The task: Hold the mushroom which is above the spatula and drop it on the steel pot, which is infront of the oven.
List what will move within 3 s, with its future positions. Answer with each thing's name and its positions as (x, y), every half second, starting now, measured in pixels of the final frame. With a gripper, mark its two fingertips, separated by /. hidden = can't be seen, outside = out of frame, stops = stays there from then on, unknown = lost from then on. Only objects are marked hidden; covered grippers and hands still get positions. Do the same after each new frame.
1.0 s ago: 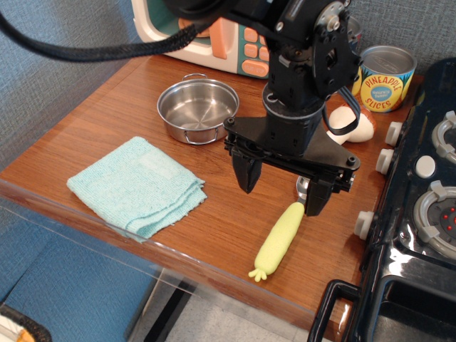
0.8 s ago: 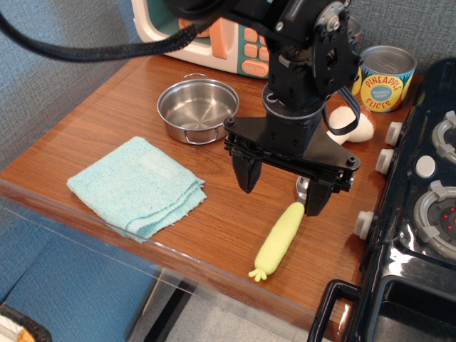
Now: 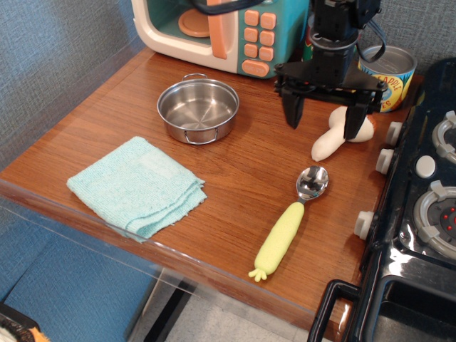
white toy mushroom with brown cap: (344, 131) (343, 129) (340, 125) (323, 118) (250, 76) (214, 73) (191, 106)
black robot gripper: (294, 128)/(348, 140) (304, 134)/(344, 143) (307, 151)/(332, 159) (296, 147)/(312, 152) (226, 108)/(244, 111) (196, 103)/(218, 106) (176, 99)/(223, 105)

